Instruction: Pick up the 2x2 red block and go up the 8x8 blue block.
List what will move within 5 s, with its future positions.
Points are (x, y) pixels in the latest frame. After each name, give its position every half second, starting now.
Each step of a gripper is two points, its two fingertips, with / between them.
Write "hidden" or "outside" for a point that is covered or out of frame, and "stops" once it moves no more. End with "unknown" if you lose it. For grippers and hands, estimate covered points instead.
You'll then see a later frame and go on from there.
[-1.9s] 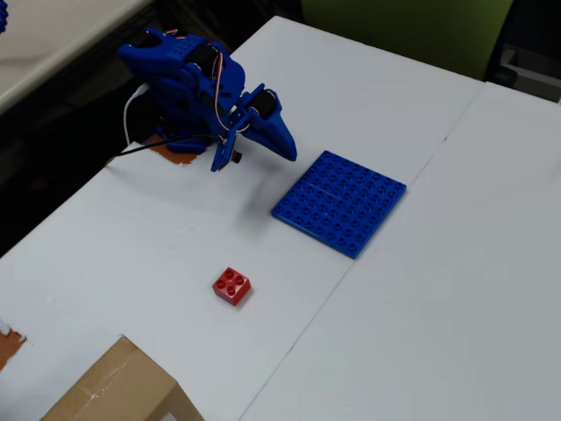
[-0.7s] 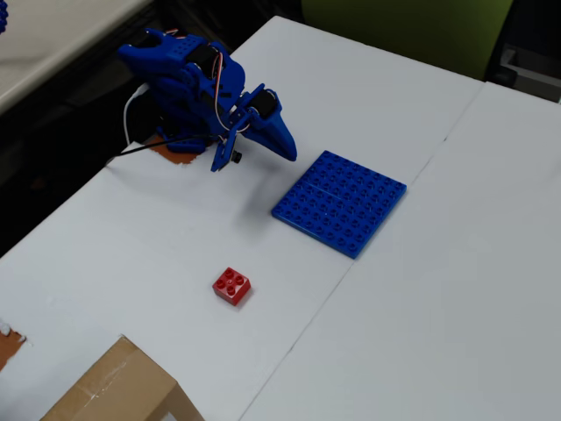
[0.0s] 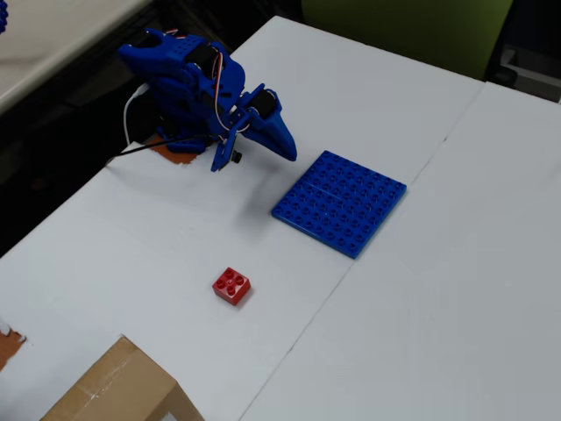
gripper: (290, 165)/(290, 165) (292, 164)/(292, 164) (298, 159)/(298, 159) (276, 170)/(276, 170) (254, 220)/(256, 218) (235, 260)/(252, 243) (224, 282)/(243, 261) (221, 293)/(245, 267) (219, 301)/(243, 273) (220, 302)/(235, 284) (222, 301)/(236, 285)

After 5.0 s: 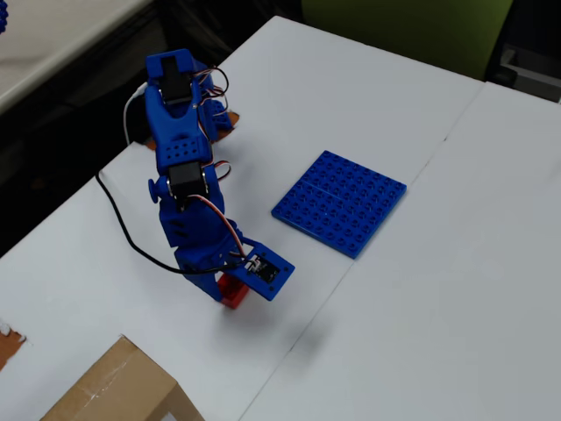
red 2x2 block: (232, 290) (241, 272) (252, 246) (274, 200) (296, 175) (316, 151) (324, 151) (332, 151) stops
gripper: (222, 301)/(236, 285) (230, 288)/(241, 270) (247, 260)/(256, 243) (274, 211)/(276, 196) (300, 182)/(294, 170) (324, 154)/(310, 147) (338, 157)/(321, 150) stops

